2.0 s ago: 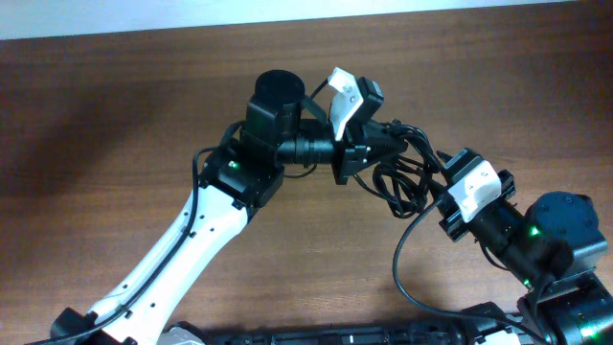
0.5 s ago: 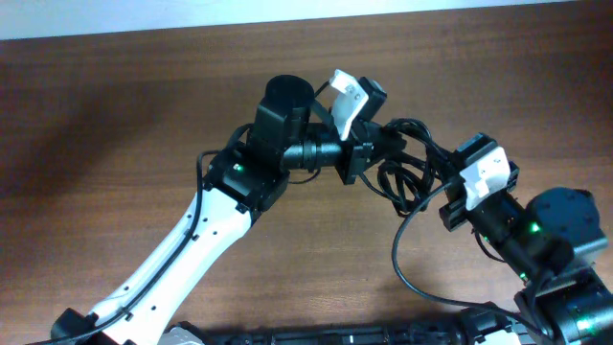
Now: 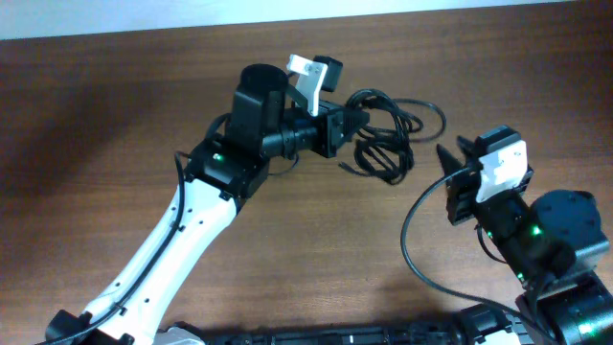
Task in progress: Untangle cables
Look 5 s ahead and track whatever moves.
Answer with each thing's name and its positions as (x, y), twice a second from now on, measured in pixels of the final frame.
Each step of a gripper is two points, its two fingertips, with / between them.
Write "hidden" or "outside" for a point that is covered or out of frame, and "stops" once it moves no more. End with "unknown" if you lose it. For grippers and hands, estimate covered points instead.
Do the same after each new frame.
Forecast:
tangled black cable bundle: (391, 135) (402, 145) (414, 167) (417, 156) (411, 138) (403, 131) (410, 145) (420, 166) (422, 164) stops
robot's left gripper: (366, 117)/(367, 117) (387, 124)/(387, 125) (404, 143)/(405, 144) (394, 133)/(394, 133) (376, 120)/(376, 120) (365, 106)/(365, 106) (391, 132)/(391, 132) (401, 143)/(401, 144) (392, 127)/(393, 127) stops
robot's right gripper: (438, 147)/(456, 139) (412, 164)/(461, 134) (437, 149)/(437, 149) (453, 142)/(454, 142) (458, 141)/(458, 141) (447, 148)/(505, 138) (425, 162)/(474, 137) (441, 155)/(442, 155) (437, 155)/(438, 155) (447, 150)/(448, 150) (441, 155)/(449, 152)

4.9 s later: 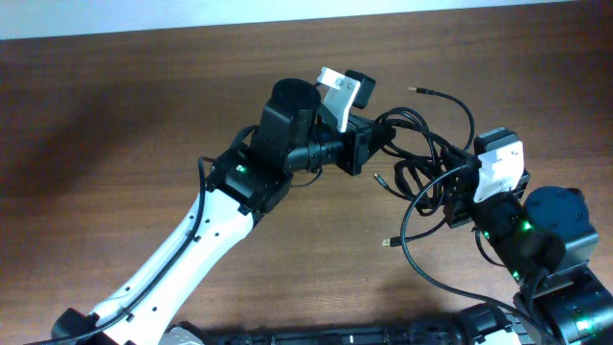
tangled black cable bundle: (423, 161) (415, 163) (409, 161) (404, 156) (399, 151) (405, 154) (418, 161) (423, 166) (423, 169) (415, 167) (399, 166)
robot's left gripper: (391, 130)/(392, 131) (388, 128)/(388, 129) (409, 154)/(409, 154) (356, 125)/(356, 125) (363, 120)/(363, 120) (386, 126)/(386, 126) (399, 134)/(399, 134) (411, 138)/(411, 138) (412, 141)/(412, 141) (390, 129)/(390, 129) (345, 101)/(377, 126)
robot's right gripper: (449, 150)/(449, 150) (418, 174)/(453, 151) (434, 163)/(434, 163) (429, 165)/(430, 165) (407, 183)/(454, 147) (406, 190)/(453, 153) (405, 209)/(445, 161) (403, 215)/(432, 173) (415, 197)/(416, 195) (407, 196)/(407, 195) (396, 195)/(396, 195)

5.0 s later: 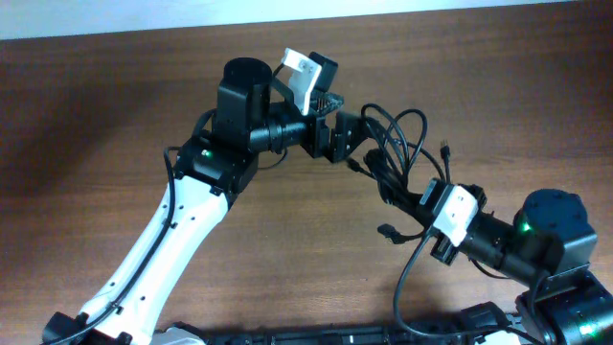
tangled black cable bundle: (399, 166) (412, 142) (409, 140) (404, 147) (394, 155) (381, 145) (375, 131) (380, 139) (385, 154) (382, 165) (375, 163)
robot's left gripper: (345, 101)/(377, 126) (349, 105)/(375, 136) (364, 117)/(364, 181) (387, 128)/(377, 194) (392, 167)/(392, 167) (386, 137)/(386, 138) (374, 113)/(375, 113) (382, 121)/(382, 122) (391, 137)/(392, 138) (393, 159)/(393, 160) (376, 178)/(375, 179)
robot's right gripper: (396, 195)/(396, 195) (404, 170)/(405, 169) (400, 172)/(401, 171) (396, 178)/(396, 177) (390, 187)/(398, 174) (388, 192)/(429, 149) (411, 171)/(466, 145) (417, 158)/(469, 142) (401, 172)/(445, 145) (401, 176)/(447, 147) (433, 165)/(481, 151)

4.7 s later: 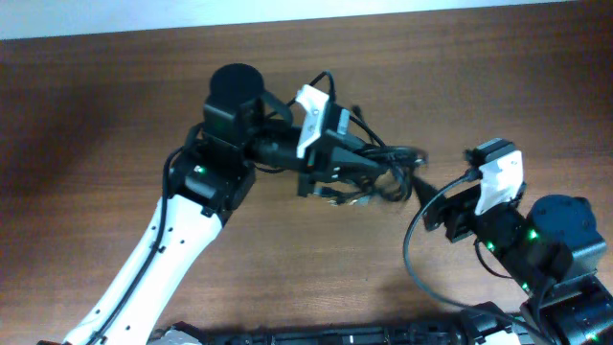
tangled black cable bundle: (379, 168) (372, 160) (363, 155) (366, 161) (378, 174) (387, 182) (393, 186) (397, 184) (387, 172) (377, 160) (378, 178)
robot's left gripper: (387, 168)/(387, 169) (373, 162)/(373, 163) (361, 135)/(361, 136) (381, 155)/(381, 156) (391, 164)/(391, 165) (404, 174)/(404, 175) (406, 180)/(406, 181) (408, 181)/(408, 182) (406, 175)/(406, 176) (385, 146)/(385, 147) (382, 159)/(382, 160)
robot's right gripper: (416, 173)/(465, 151) (424, 169)/(469, 152) (402, 172)/(445, 140) (402, 171)/(441, 136) (412, 162)/(425, 150) (417, 159)/(417, 159) (421, 151)/(421, 151) (424, 149)/(424, 148) (421, 160)/(451, 137) (406, 181)/(460, 143) (413, 171)/(470, 140)

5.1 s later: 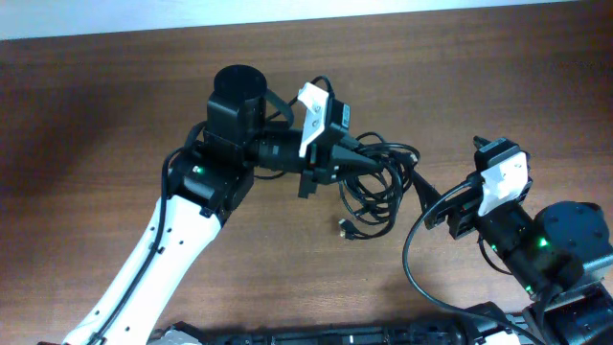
tangled black cable bundle: (378, 183) (375, 180) (369, 177) (374, 181) (381, 179) (382, 173) (374, 163) (371, 168) (373, 171) (376, 173) (380, 176)
robot's left gripper: (382, 165)/(382, 166) (382, 161)/(382, 162) (373, 159)/(373, 160) (382, 179)/(381, 180) (388, 173)/(387, 174) (387, 168)/(387, 169) (375, 146)/(375, 147) (374, 152)/(374, 153) (373, 154)/(373, 155) (372, 144)/(372, 145) (382, 159)/(382, 160)
robot's right gripper: (414, 170)/(471, 140) (406, 179)/(460, 146) (400, 179)/(452, 141) (401, 167)/(455, 131) (416, 156)/(477, 127) (417, 157)/(478, 128) (409, 171)/(464, 139) (414, 151)/(475, 119) stops

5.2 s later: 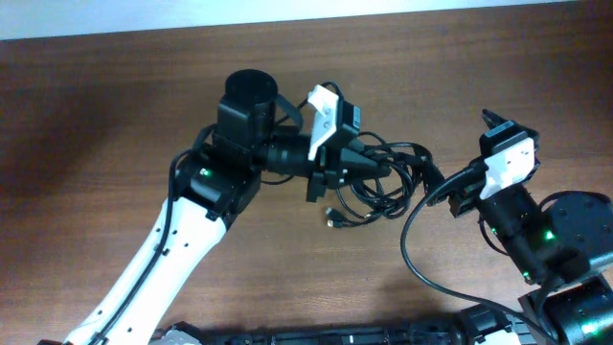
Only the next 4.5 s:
tangled black cable bundle: (383, 179) (394, 192) (388, 160) (360, 139) (366, 143) (379, 157) (373, 163) (362, 170) (352, 176) (366, 156)
robot's left gripper: (390, 170)/(390, 171) (400, 185)/(400, 186) (387, 136)/(388, 137) (355, 108)/(356, 109) (373, 121)/(373, 122) (383, 132)/(383, 133) (379, 136)/(379, 137) (358, 153)/(358, 154) (352, 153)/(353, 154) (365, 126)/(366, 127)
robot's right gripper: (416, 145)/(479, 113) (485, 108)/(567, 100) (425, 172)/(482, 142) (387, 206)/(428, 161) (388, 170)/(420, 143) (383, 151)/(403, 137) (384, 146)/(385, 146) (398, 134)/(398, 134) (396, 145)/(445, 127) (365, 184)/(400, 152)

